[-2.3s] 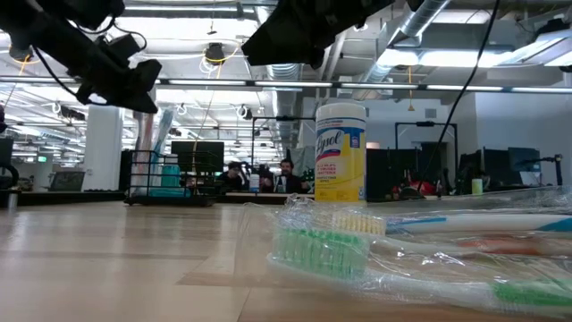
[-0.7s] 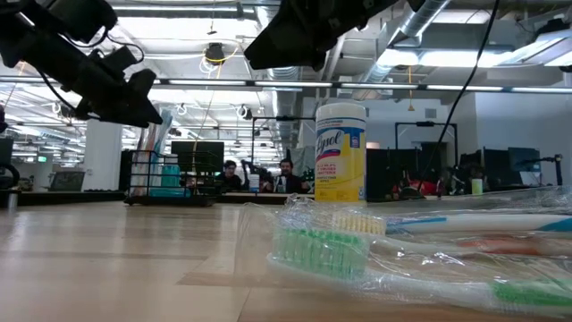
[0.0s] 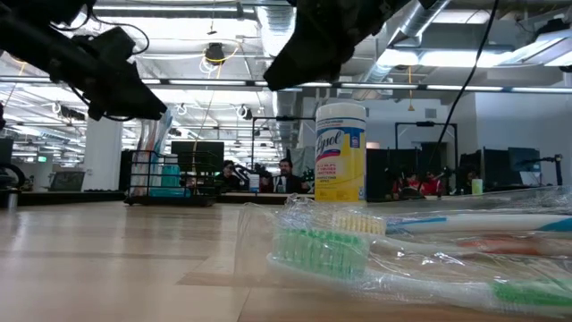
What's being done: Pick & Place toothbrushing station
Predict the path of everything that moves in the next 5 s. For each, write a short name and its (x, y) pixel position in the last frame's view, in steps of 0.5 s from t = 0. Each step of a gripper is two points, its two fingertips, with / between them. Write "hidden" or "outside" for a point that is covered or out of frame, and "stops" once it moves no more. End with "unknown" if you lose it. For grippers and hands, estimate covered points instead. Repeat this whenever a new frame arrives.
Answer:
wrapped light green toothbrush: hidden hidden hidden hidden hidden hidden (451, 215) (424, 175) (356, 104) (301, 45) (298, 36)
wrapped blue and white toothbrush: (474, 223) (474, 223) (474, 223) (474, 223) (474, 223) (474, 223) (465, 234) stops
wrapped orange toothbrush: (478, 243) (478, 243) (478, 243) (478, 243) (478, 243) (478, 243) (538, 249) stops
robot's left gripper: (161, 117)/(166, 111) (164, 104)/(165, 94) (173, 106)/(174, 97) (174, 105)/(175, 95) (175, 104)/(176, 94) (175, 104)/(175, 95) (175, 105)/(175, 95) (175, 103)/(176, 94) (186, 70)/(184, 57) (198, 25)/(194, 11) (222, 18)/(220, 3)
robot's right gripper: (265, 81)/(269, 88) (321, 112)/(322, 119) (378, 152)/(378, 159) (380, 193)/(383, 198) (376, 199)/(378, 206) (372, 232)/(375, 236) (368, 232)/(368, 232) (340, 166)/(340, 166) (287, 52)/(287, 52) (269, 8)/(269, 8) outside

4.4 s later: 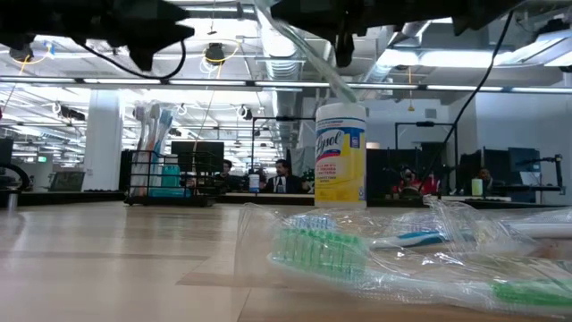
wrapped light green toothbrush: (302, 46) (299, 38) (296, 31) (296, 31) (297, 35) (278, 46) (254, 59) (230, 72) (220, 95) (213, 100) (210, 106)
robot's left gripper: (194, 31)/(189, 16) (218, 16)/(215, 1) (250, 8)/outside (270, 2)/outside outside outside (257, 18)/(257, 18) (228, 49)/(228, 49) (219, 78)/(219, 78) (212, 86)/(212, 86) (206, 90)/(206, 90)
robot's right gripper: (271, 16)/(271, 16) outside outside outside outside outside outside outside/(273, 2) stops

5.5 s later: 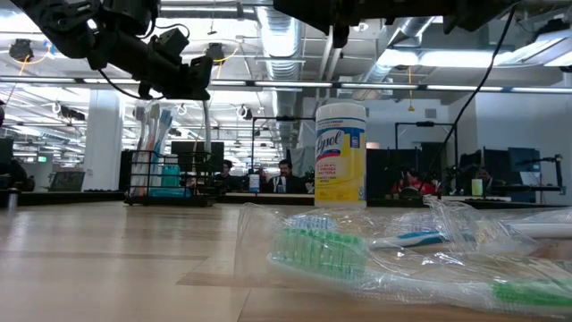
wrapped light green toothbrush: (206, 113) (208, 127) (208, 139) (207, 144) (210, 150) stops
robot's left gripper: (207, 97)/(207, 97) (208, 106)/(208, 106) (210, 122)/(211, 122) (209, 123)/(212, 122) (207, 121)/(214, 121) (218, 87)/(224, 84) (234, 70)/(236, 64) (234, 58)/(234, 50) stops
robot's right gripper: outside/(273, 4) outside/(273, 4) outside/(273, 4) outside/(273, 4) outside/(273, 4) (270, 1)/(273, 12) (281, 38)/(280, 48) (353, 98)/(343, 107) (431, 145)/(415, 151) (444, 208)/(427, 206) (457, 228)/(439, 225)

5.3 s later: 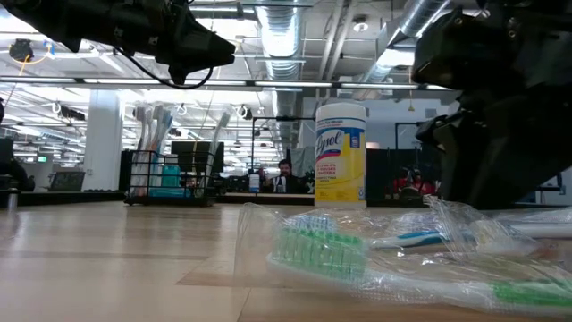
wrapped purple toothbrush: (518, 219) (518, 219) (518, 219) (518, 219) (497, 208) (421, 142) (350, 75) (310, 42) (289, 25) stops
robot's left gripper: (234, 59)/(234, 51) (234, 59)/(234, 51) (234, 59)/(234, 51) (232, 65)/(232, 57) (232, 63)/(232, 56) (232, 62)/(232, 55) (232, 62)/(232, 54) (234, 51)/(233, 43) (236, 19)/(233, 8) (253, 8)/outside (274, 1)/outside
robot's right gripper: (467, 229)/(447, 226) (459, 227)/(440, 223) (460, 232)/(441, 227) (447, 251)/(435, 246) (428, 238)/(427, 238) (349, 103)/(349, 103) (297, 43)/(297, 43) outside outside outside outside

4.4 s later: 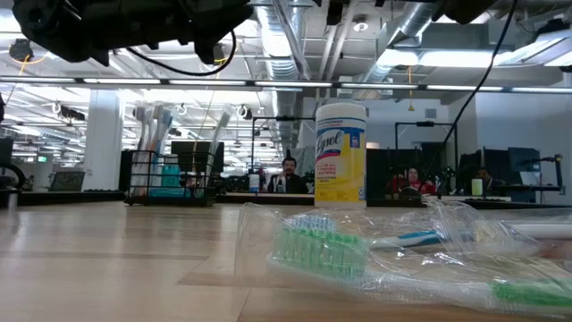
wrapped purple toothbrush: (286, 21) (289, 22) (290, 23) (284, 29) (277, 36) (242, 61) (218, 80) (210, 96) (203, 104) (199, 107) (203, 124)
robot's left gripper: (252, 10)/outside (270, 1)/outside outside outside (276, 15)/(276, 14) (235, 43)/(235, 43) (216, 68)/(216, 68) (210, 80)/(210, 80) (203, 90)/(204, 90) (200, 94)/(200, 94) (203, 110)/(204, 110)
robot's right gripper: outside outside outside outside outside outside outside/(271, 9) (266, 2)/(271, 12) (266, 7)/(271, 16) stops

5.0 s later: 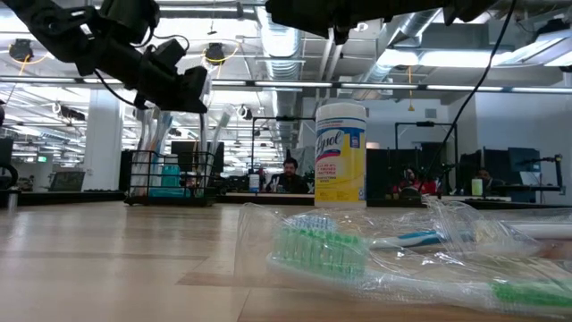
wrapped purple toothbrush: (203, 124) (202, 132) (203, 148) (208, 156) stops
robot's left gripper: (203, 110)/(204, 110) (202, 117)/(203, 117) (202, 118)/(207, 117) (203, 117)/(208, 116) (223, 110)/(226, 108) (233, 94)/(233, 90) (232, 76)/(231, 72) (231, 69)/(229, 65) (220, 46)/(217, 40) stops
robot's right gripper: (266, 9)/(271, 18) (266, 9)/(271, 18) (266, 9)/(271, 18) (267, 12)/(272, 21) (268, 26)/(272, 34) (283, 56)/(282, 64) (345, 83)/(333, 95) (399, 103)/(382, 116) (449, 178)/(425, 185) (437, 247)/(416, 246) (416, 239)/(410, 239)

